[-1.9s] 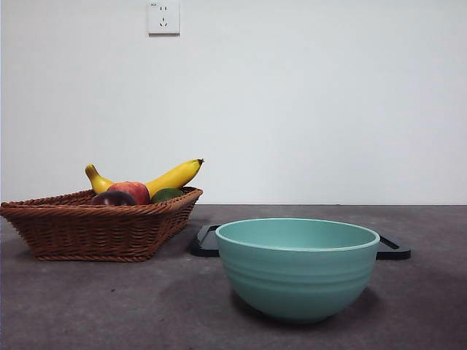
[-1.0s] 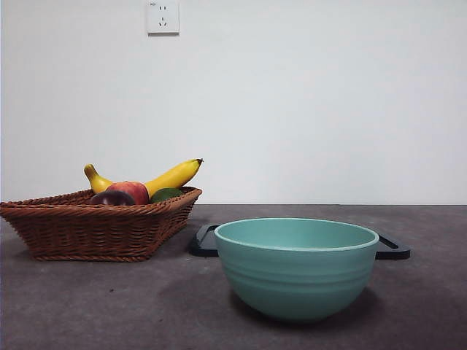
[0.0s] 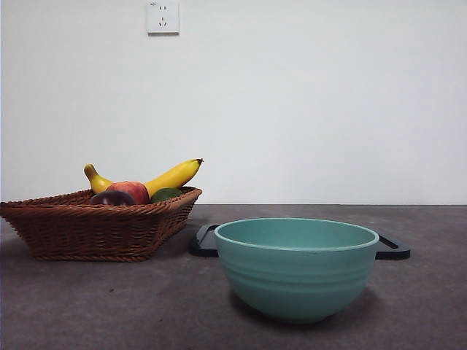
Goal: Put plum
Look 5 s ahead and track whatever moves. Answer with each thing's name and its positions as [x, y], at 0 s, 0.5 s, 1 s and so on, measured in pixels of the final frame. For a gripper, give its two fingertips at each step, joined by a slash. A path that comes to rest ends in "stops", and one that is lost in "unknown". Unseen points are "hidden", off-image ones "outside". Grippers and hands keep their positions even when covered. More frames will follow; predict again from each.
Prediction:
dark purple plum: [113, 211] [113, 211] [113, 211] [113, 211] [113, 211] [113, 211] [113, 211] [111, 211] [152, 106] [238, 125] [285, 220]
left gripper: outside outside outside outside [52, 98]/[102, 73] [83, 179]/[132, 171] [89, 214]/[137, 209] [95, 220]/[131, 217] [138, 119]/[171, 103] [221, 139]/[259, 117] [268, 229]/[310, 225]

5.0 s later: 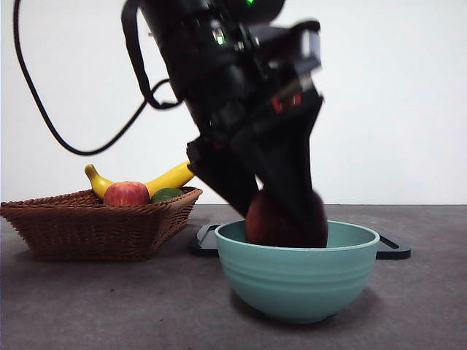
dark purple plum: [286, 225] [297, 252] [297, 254] [297, 255] [297, 255] [297, 255] [297, 255] [297, 255] [299, 253] [289, 191] [283, 182]
teal bowl: [297, 268] [297, 268] [297, 268] [297, 268] [297, 268] [297, 268] [297, 268] [297, 268] [300, 267] [289, 202] [281, 189]
left gripper: [269, 233]/[311, 231] [280, 253]/[320, 260] [274, 160]/[320, 151] [214, 65]/[256, 37] [103, 49]/[133, 0] [51, 83]/[82, 2] [53, 84]/[83, 2] [54, 84]/[84, 2] [56, 83]/[85, 2] stops
right gripper: outside outside outside outside outside outside [374, 117]/[424, 158] [331, 220]/[372, 232] [333, 242]/[353, 245] [323, 191]/[332, 193] [312, 180]/[318, 183]

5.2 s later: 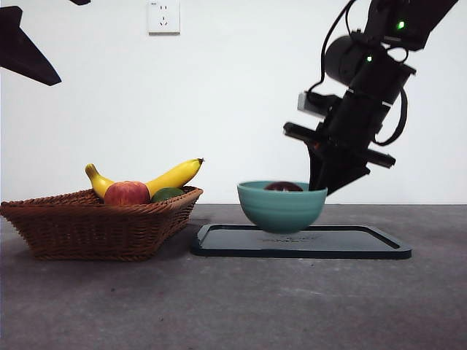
dark purple plum: [283, 201] [281, 212] stops
teal bowl: [282, 206] [281, 219] stops
left gripper: [59, 82]/[89, 1] [60, 82]/[90, 1] [61, 82]/[91, 1] [61, 82]/[91, 1] [61, 82]/[91, 1] [83, 69]/[114, 1] [152, 69]/[192, 28] [233, 129]/[286, 106] [251, 184]/[306, 176] [253, 200]/[307, 197] [260, 210]/[308, 211]
right gripper: [310, 198]/[315, 200] [316, 172]/[326, 176] [354, 64]/[374, 72] [421, 14]/[437, 30] [458, 38]/[466, 60] [458, 36]/[466, 59] [456, 36]/[466, 59] [451, 33]/[466, 58] stops

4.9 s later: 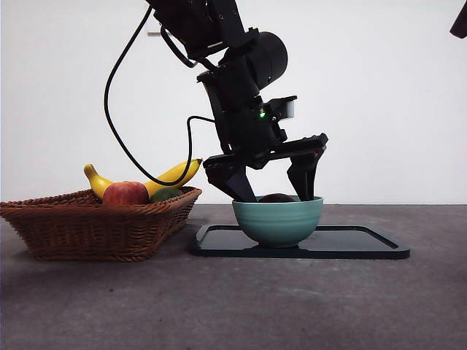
dark purple plum: [277, 212] [278, 212] [281, 139] [194, 8] hidden [90, 44] [104, 160] [101, 206] [103, 211] stops
left gripper: [259, 210]/[310, 211] [263, 209]/[300, 210] [264, 138]/[301, 133] [177, 8]/[210, 3] outside outside [90, 155]/[125, 156] [90, 204]/[124, 209] [84, 201]/[125, 204] [75, 140]/[123, 137] [65, 72]/[104, 26]
right gripper: [452, 33]/[466, 58] [448, 32]/[466, 57] [448, 32]/[466, 57] [448, 32]/[466, 57] [444, 31]/[461, 55] [444, 31]/[461, 55] [444, 31]/[461, 55] [444, 31]/[461, 55] [442, 29]/[459, 54] [439, 27]/[456, 52] [434, 24]/[452, 49]

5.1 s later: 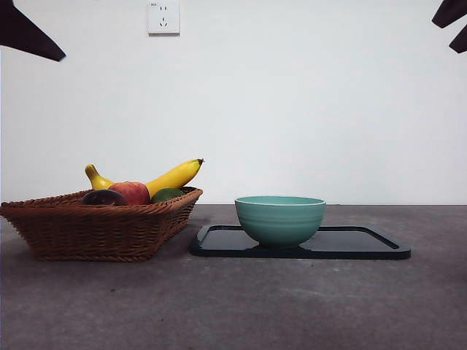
teal bowl: [280, 221] [280, 221] [280, 221] [280, 221] [281, 221] [282, 221] [287, 132] [295, 86] [308, 221] [305, 265] [302, 265]
left gripper: [63, 58]/[98, 0] [45, 57]/[76, 0] [41, 57]/[71, 0] stops
right gripper: [433, 23]/[451, 48] [435, 24]/[452, 49] [395, 45]/[423, 67] [332, 117]/[368, 133] [310, 182]/[336, 190] [312, 210]/[318, 212] [321, 125]/[326, 129] [333, 72]/[343, 80] [340, 204]/[351, 206] [338, 247]/[349, 246] [335, 199]/[354, 205]

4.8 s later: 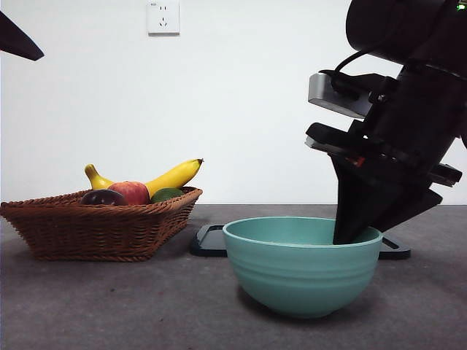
left gripper: [42, 57]/[71, 0] [42, 57]/[71, 0] [42, 57]/[71, 0] [42, 57]/[71, 0] [48, 41]/[65, 7] [54, 25]/[60, 14] [54, 24]/[59, 15] [54, 22]/[59, 13] outside outside outside
right gripper: [335, 246]/[349, 246] [334, 119]/[362, 132] [410, 37]/[429, 60] [462, 18]/[466, 44] [461, 10]/[466, 24] [457, 2]/[465, 6] stops

